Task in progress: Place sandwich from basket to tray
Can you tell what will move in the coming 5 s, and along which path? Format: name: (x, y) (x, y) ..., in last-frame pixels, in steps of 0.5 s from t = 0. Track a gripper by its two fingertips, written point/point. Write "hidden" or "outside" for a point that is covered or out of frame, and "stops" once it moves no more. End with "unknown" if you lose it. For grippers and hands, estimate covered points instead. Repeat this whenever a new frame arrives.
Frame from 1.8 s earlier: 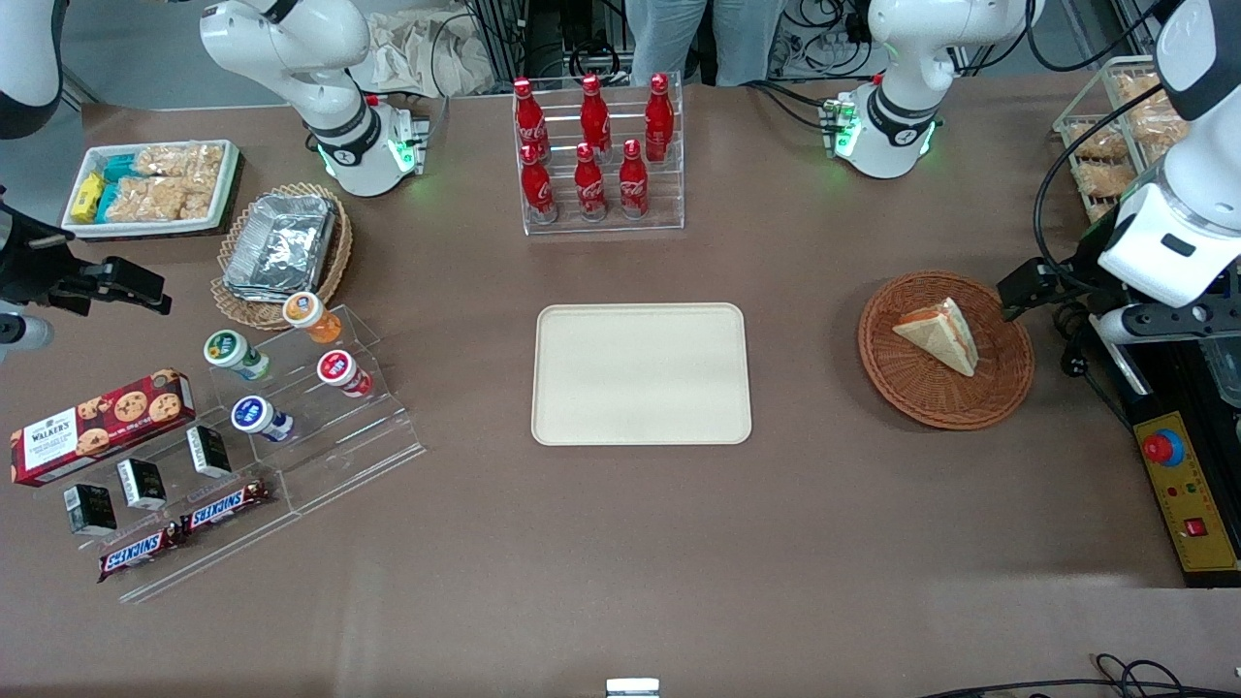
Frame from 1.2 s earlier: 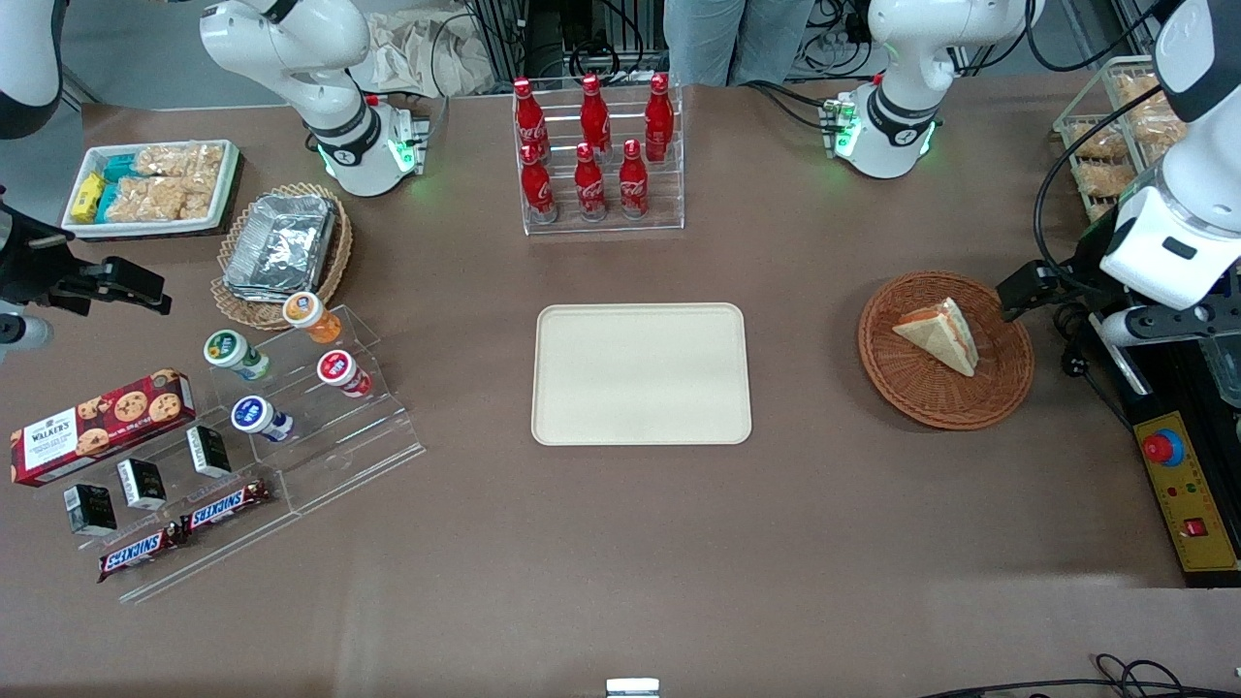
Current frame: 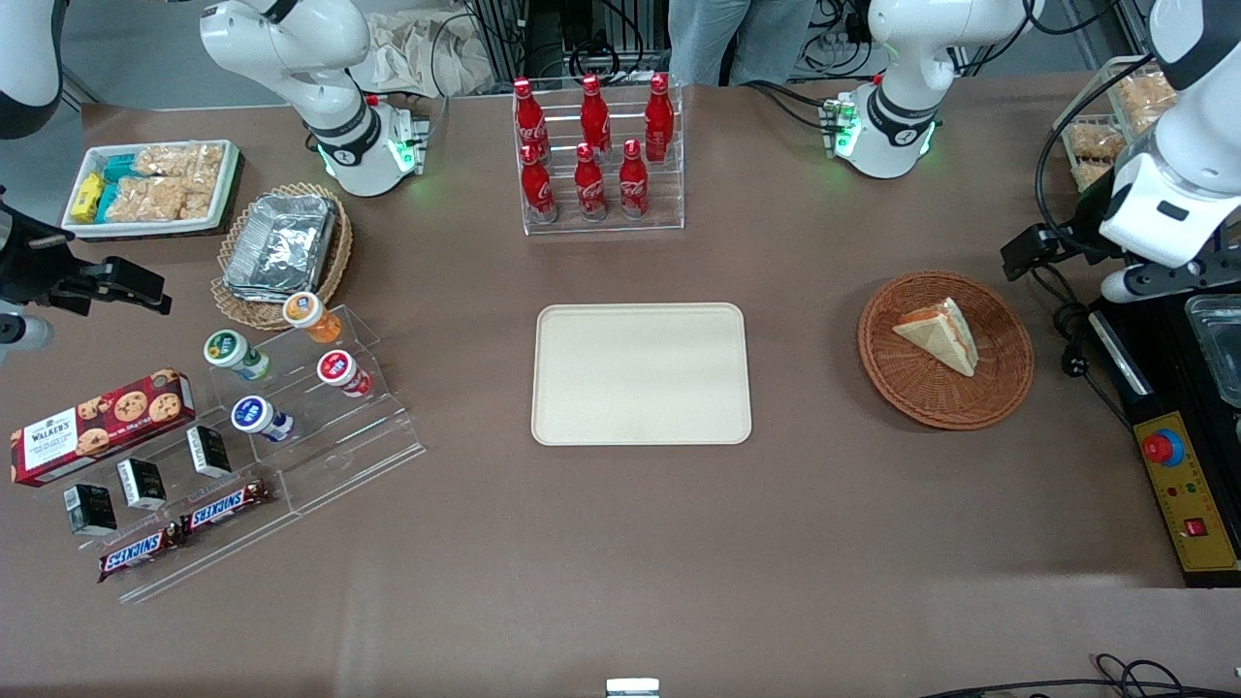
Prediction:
gripper: (1009, 276)/(1081, 261) (1022, 256)/(1090, 238) (1018, 241)/(1081, 217) (1006, 244)/(1063, 216) (1000, 255)/(1053, 223) (993, 265)/(1041, 230) (982, 275)/(1027, 239) (977, 280)/(1020, 244) (969, 288)/(1010, 252) (959, 300)/(997, 265) (950, 310)/(986, 276)

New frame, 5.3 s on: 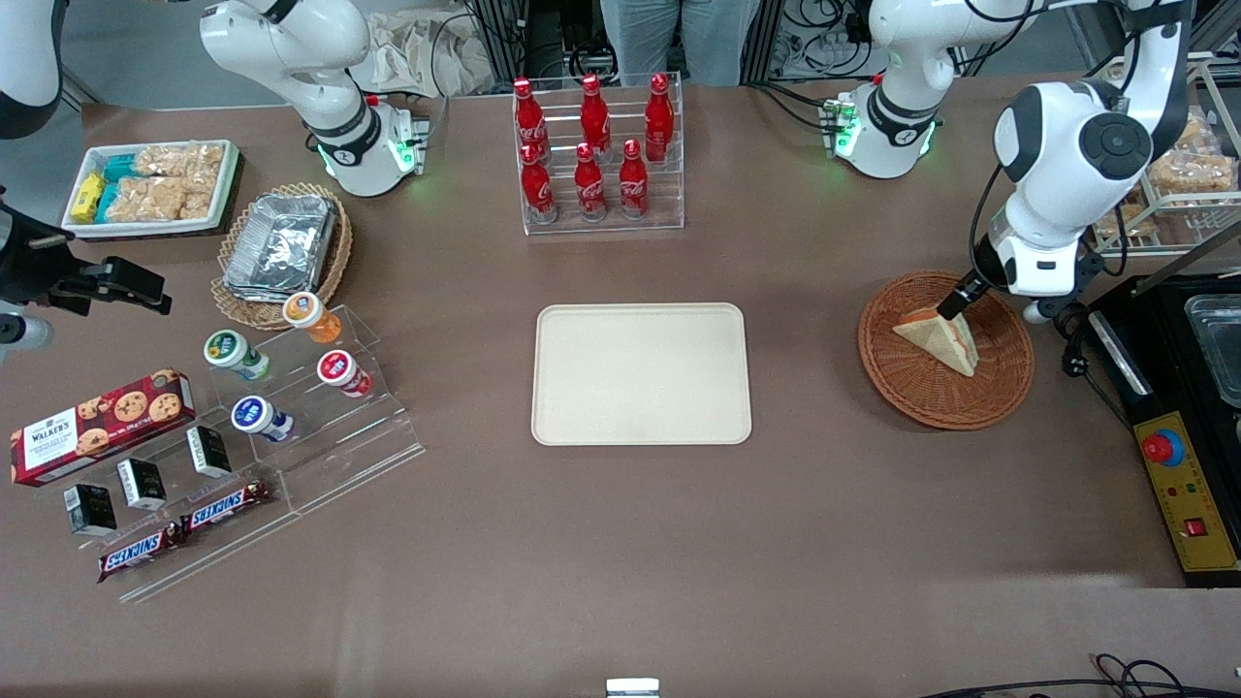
gripper: (946, 315)/(981, 281) (937, 320)/(971, 286) (930, 325)/(963, 292) (926, 327)/(959, 295) (930, 328)/(962, 295) (928, 331)/(959, 298) (923, 334)/(954, 302) (920, 335)/(950, 304) (924, 331)/(942, 312) stops

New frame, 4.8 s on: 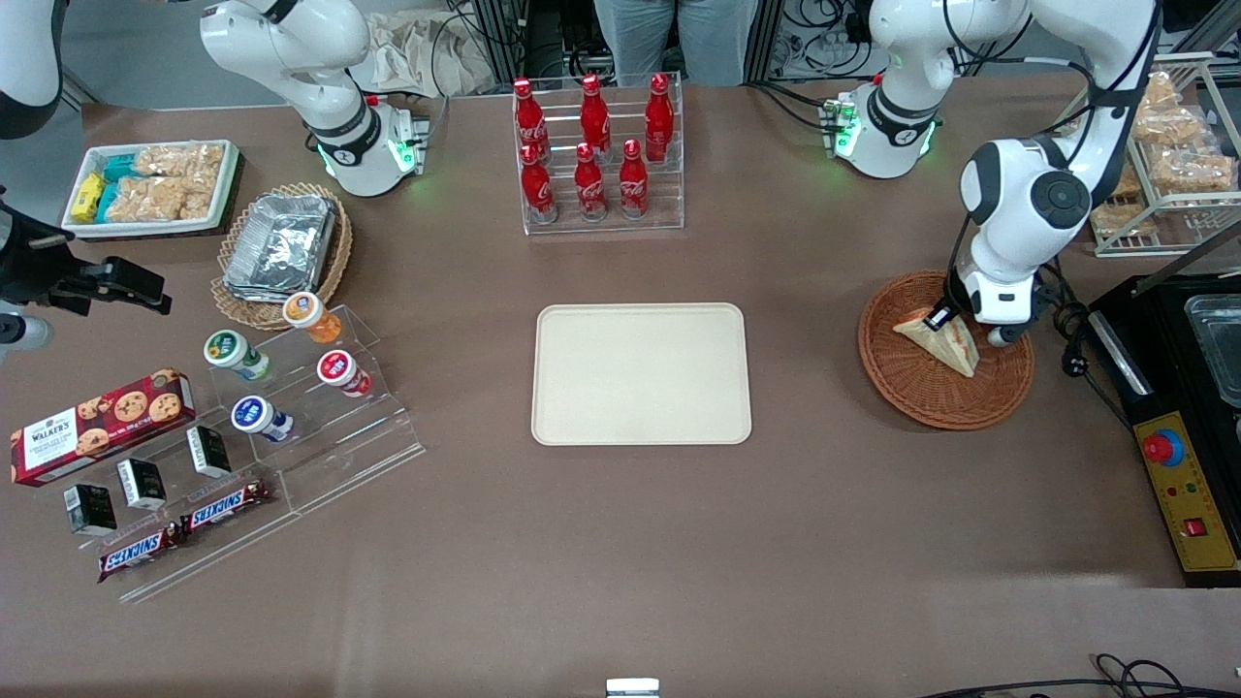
triangular sandwich: (942, 337) (954, 331) (968, 323) (958, 317) (928, 316) (890, 316) (839, 319) (789, 329) (759, 341) (740, 351) (731, 358)
gripper: (930, 327)/(936, 320) (939, 320)/(945, 314) (955, 307)/(962, 301) (945, 294)/(954, 290) (921, 291)/(931, 288) (880, 288)/(891, 285) (832, 290)/(843, 288) (776, 296)/(787, 296) (747, 308)/(758, 308) (733, 317)/(743, 318) (726, 326)/(736, 327)

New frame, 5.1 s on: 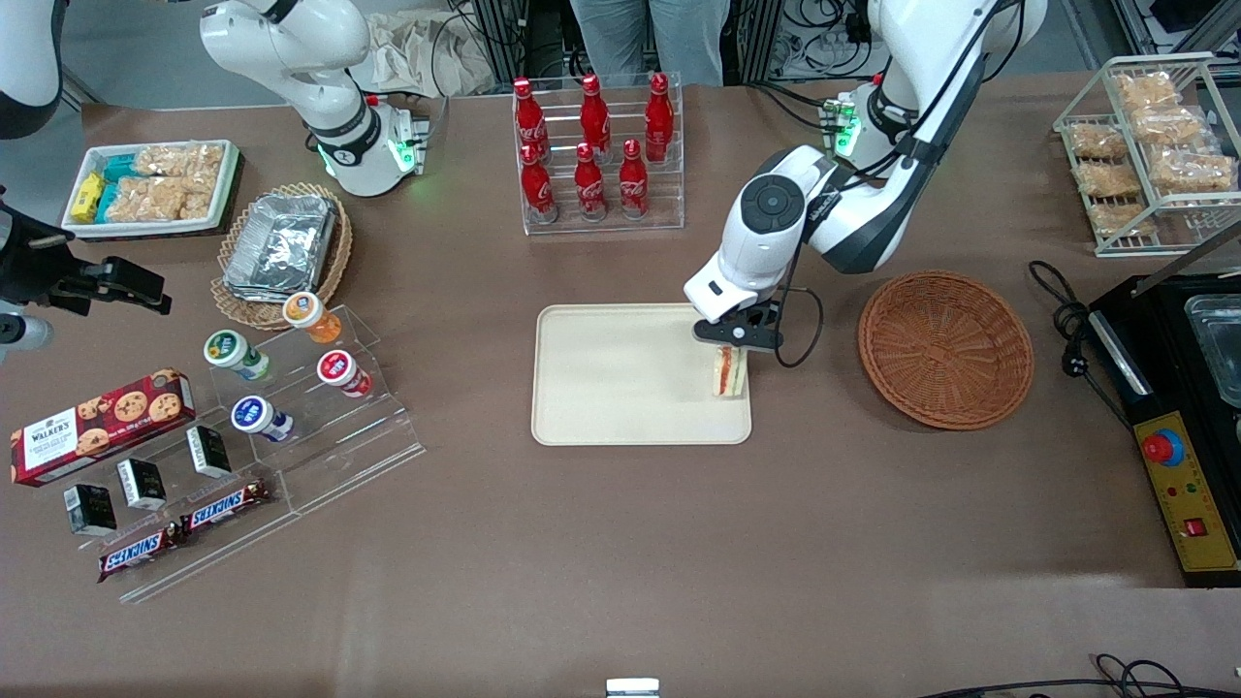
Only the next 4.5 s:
gripper: (725, 326)/(734, 328) (724, 330)/(733, 332) (722, 332)/(731, 334) (724, 335)/(734, 336) (721, 335)/(735, 337) (701, 331)/(747, 338) (699, 333)/(749, 340) (715, 347)/(770, 351) (756, 356)/(817, 357) (835, 361)/(901, 356)

